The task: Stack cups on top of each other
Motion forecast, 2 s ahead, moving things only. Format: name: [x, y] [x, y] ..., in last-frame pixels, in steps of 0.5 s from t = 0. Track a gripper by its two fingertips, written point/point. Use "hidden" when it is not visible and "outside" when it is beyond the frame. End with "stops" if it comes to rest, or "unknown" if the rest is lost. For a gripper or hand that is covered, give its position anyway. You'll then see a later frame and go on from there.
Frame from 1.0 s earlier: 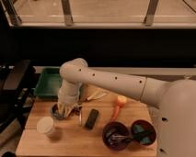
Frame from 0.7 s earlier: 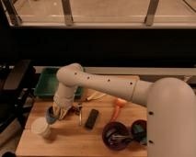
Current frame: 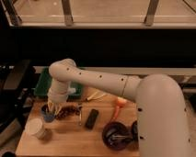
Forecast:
blue-gray cup: [49, 113] [40, 112] [36, 114] [34, 117] [34, 119]
robot's right gripper: [55, 114]/[54, 114] [48, 113]/[47, 112] [44, 114]/[42, 114] [43, 118]/[39, 118] [51, 122]/[31, 118]

